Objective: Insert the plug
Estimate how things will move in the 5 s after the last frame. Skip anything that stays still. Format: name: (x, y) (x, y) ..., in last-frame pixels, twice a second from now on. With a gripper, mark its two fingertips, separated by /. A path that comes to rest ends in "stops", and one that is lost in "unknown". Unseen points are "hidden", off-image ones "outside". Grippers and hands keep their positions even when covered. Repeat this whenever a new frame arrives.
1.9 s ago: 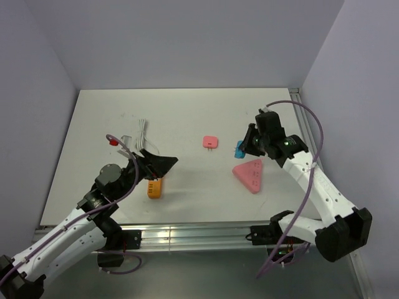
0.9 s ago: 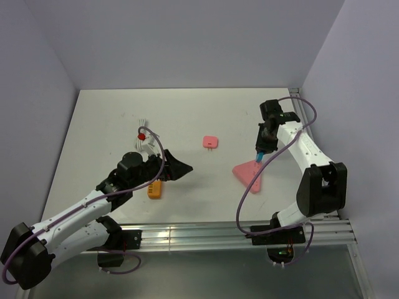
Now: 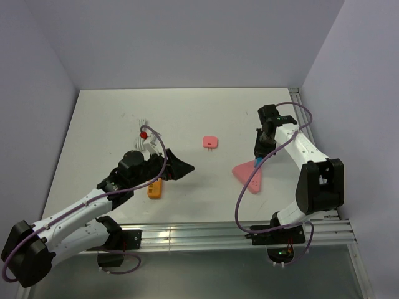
robot's left gripper: (182, 166)/(193, 167) (182, 166)/(193, 167) (182, 166)/(193, 167) (182, 166)/(193, 167) (182, 166)/(194, 167) (182, 166)/(194, 167) (186, 166)/(196, 166) (216, 170)/(227, 167) (224, 171)/(234, 168) (229, 170)/(238, 168) (232, 171)/(238, 169)

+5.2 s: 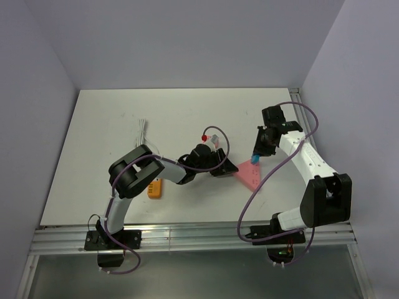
blue plug adapter: (255, 158) (253, 159) (245, 163) (239, 163) (235, 162) stops
pink triangular power strip: (249, 174) (250, 174) (232, 173) (228, 174) stops
robot's left gripper: (232, 171)/(238, 169) (232, 171)/(237, 170) (213, 169)/(218, 168) (209, 172)/(213, 171) stops
robot's right gripper: (255, 154)/(258, 155) (252, 155)/(255, 155) (243, 158)/(246, 159) (232, 159)/(234, 160) stops

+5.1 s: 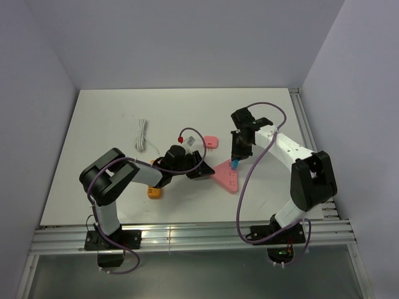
blue plug adapter: (234, 164) (231, 165) (229, 162) (224, 157) (218, 161) (209, 176) (206, 177) (208, 174) (211, 169) stops
robot's left gripper: (209, 173)/(214, 172) (210, 174)/(214, 173) (210, 175)/(215, 173) (198, 178)/(212, 175) (191, 165)/(197, 175) (195, 165)/(196, 181) (201, 172)/(199, 182) (202, 176)/(202, 177) (205, 170)/(205, 170) (202, 163)/(204, 168) (203, 163)/(204, 165)
robot's right gripper: (232, 159)/(235, 160) (227, 161)/(230, 161) (231, 161)/(233, 162) (224, 153)/(227, 154) (217, 159)/(218, 159) (209, 173)/(209, 172) (205, 173)/(205, 173) (205, 171)/(205, 170) (203, 167)/(204, 165) stops

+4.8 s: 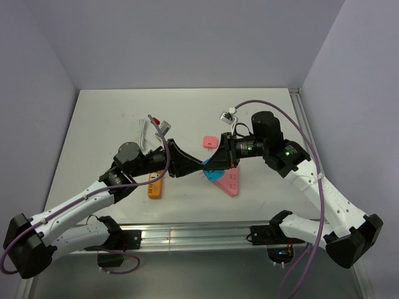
blue plug adapter: (213, 170) (213, 171) (212, 167) (211, 163) (207, 157) (203, 156) (201, 156) (201, 157) (200, 156) (201, 155) (202, 153)
robot's left gripper: (203, 163)/(204, 165) (203, 164)/(203, 166) (198, 164)/(199, 171) (201, 164)/(201, 169) (199, 160)/(199, 165) (201, 160)/(200, 162) (198, 161)/(198, 161) (199, 162)/(199, 162) (198, 160)/(198, 163) stops
robot's right gripper: (204, 167)/(205, 166) (204, 168)/(205, 167) (203, 164)/(204, 164) (203, 158)/(204, 158) (200, 151)/(201, 150) (195, 150)/(196, 150) (193, 151)/(194, 150) (191, 157)/(194, 155) (190, 156)/(191, 155) (192, 155)/(193, 154) (193, 150)/(194, 149)

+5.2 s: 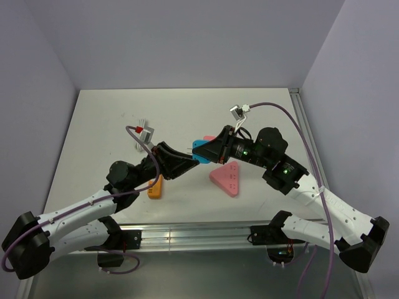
blue plug adapter: (202, 151) (200, 152) (199, 152) (199, 152) (199, 152) (199, 152) (199, 152) (198, 153) (210, 146) (226, 152) (237, 159)
robot's left gripper: (198, 158)/(198, 160) (199, 159)/(199, 159) (198, 159)/(198, 160) (198, 160)/(198, 160) (197, 159)/(197, 160) (197, 159)/(197, 160) (197, 159)/(197, 160) (197, 160)/(196, 161) (191, 157)/(193, 164) (190, 164)/(197, 165) (202, 169)/(210, 168)
robot's right gripper: (193, 149)/(194, 149) (191, 149)/(192, 148) (189, 150)/(190, 149) (186, 153)/(188, 151) (189, 153)/(192, 151) (188, 153)/(190, 151) (188, 152)/(190, 151) (188, 153)/(189, 152) (197, 148)/(199, 148) (228, 152)/(230, 153) (233, 160)/(235, 161)

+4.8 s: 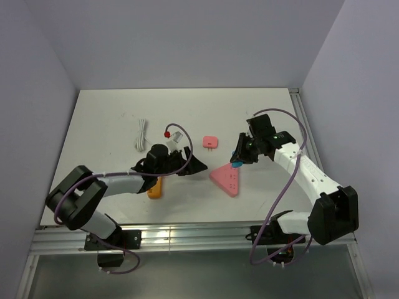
blue plug adapter: (237, 159) (238, 158) (237, 157) (237, 157) (236, 158) (236, 158) (240, 164) (241, 168) (240, 167) stops
robot's left gripper: (197, 168)/(206, 167) (205, 171)/(212, 169) (207, 175)/(215, 172) (208, 175)/(216, 172) (208, 176)/(216, 174) (212, 175)/(218, 173) stops
robot's right gripper: (232, 160)/(235, 161) (233, 159)/(236, 160) (232, 158)/(235, 158) (232, 158)/(235, 158) (231, 158)/(234, 159) (231, 158)/(234, 159) (236, 164)/(239, 165) (237, 168)/(240, 168) (236, 167)/(239, 167) stops

